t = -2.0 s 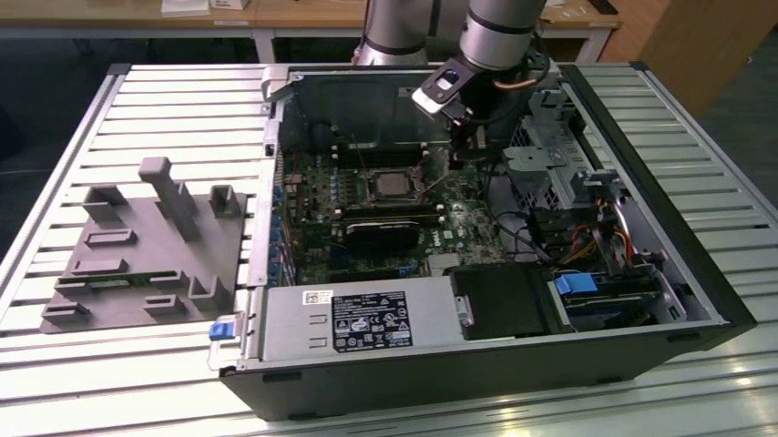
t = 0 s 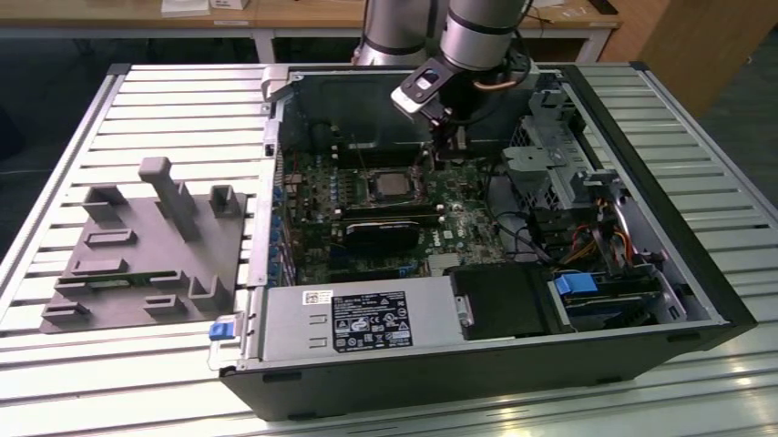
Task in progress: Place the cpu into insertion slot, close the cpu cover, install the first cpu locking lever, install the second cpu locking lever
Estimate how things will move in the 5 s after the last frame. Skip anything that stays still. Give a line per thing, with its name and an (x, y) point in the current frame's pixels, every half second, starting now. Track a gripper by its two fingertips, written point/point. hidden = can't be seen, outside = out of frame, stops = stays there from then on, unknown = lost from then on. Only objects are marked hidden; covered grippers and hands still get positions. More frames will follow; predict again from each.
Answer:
first metal CPU locking lever: (423, 177) (415, 178) (408, 181) (400, 188) (395, 193) stops
gripper: (434, 173)/(434, 173) (428, 174)/(428, 174) (422, 174)/(422, 174) (421, 174)/(421, 174) (420, 174)/(420, 174) (414, 175)/(414, 175) (408, 178)/(408, 178) (401, 180)/(401, 180) stops

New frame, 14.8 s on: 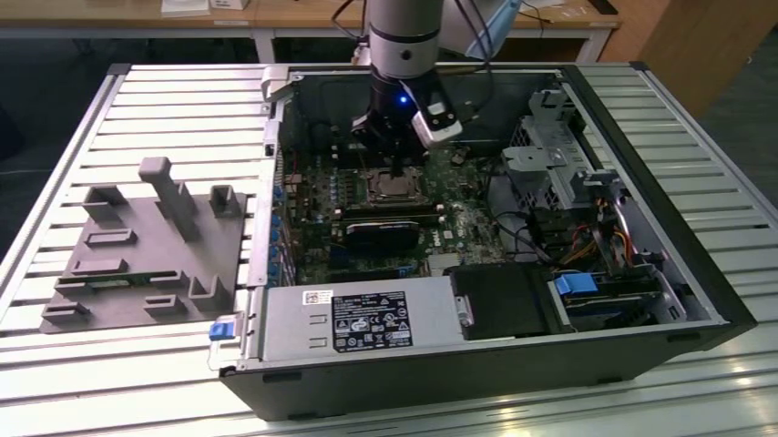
gripper: (397, 177)/(397, 177) (396, 177)/(396, 177) (395, 177)/(395, 177) (392, 180)/(392, 180) (386, 184)/(386, 184) (382, 187)/(381, 187) stops

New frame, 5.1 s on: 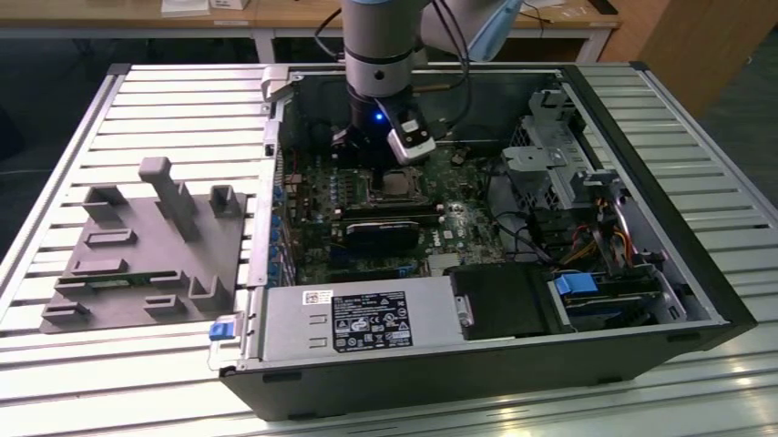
gripper: (379, 188)/(379, 188) (391, 187)/(391, 187) (395, 186)/(395, 186) (396, 180)/(396, 180) (396, 177)/(396, 177) (396, 177)/(396, 177) (396, 177)/(396, 177) (395, 177)/(394, 177) (388, 177)/(388, 177) (379, 177)/(379, 177) (370, 178)/(370, 178)

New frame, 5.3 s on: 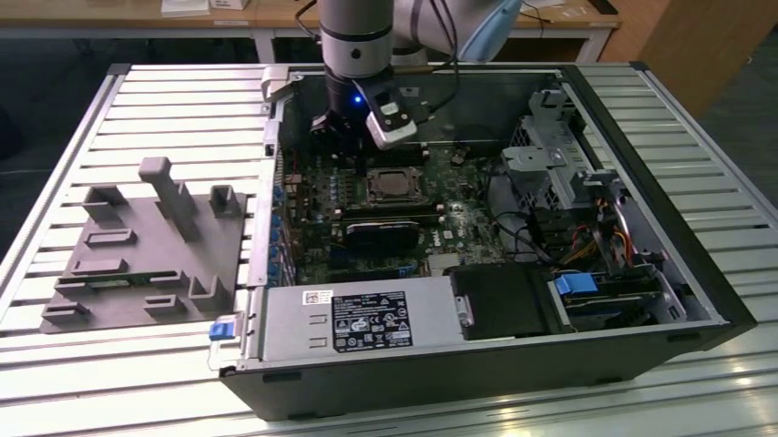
second metal CPU locking lever: (361, 159) (361, 159) (361, 159) (361, 159) (361, 159) (361, 159) (361, 159) (363, 158) (365, 158) (371, 159) (378, 160)
gripper: (365, 178)/(364, 178) (359, 177)/(359, 177) (354, 174)/(354, 174) (351, 169)/(351, 169) (349, 164)/(349, 164) (349, 162)/(349, 162) (349, 159)/(349, 159) (351, 159)/(351, 159) (358, 159)/(358, 159) (366, 159)/(366, 159) (373, 158)/(373, 158)

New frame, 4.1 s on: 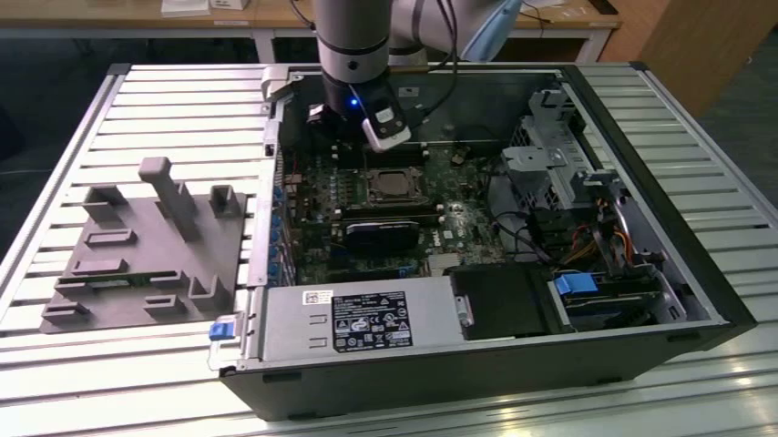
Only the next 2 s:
second metal CPU locking lever: (366, 158) (372, 159) (379, 160) stops
gripper: (360, 159)/(360, 159) (368, 158)/(368, 158) (374, 158)/(373, 158) stops

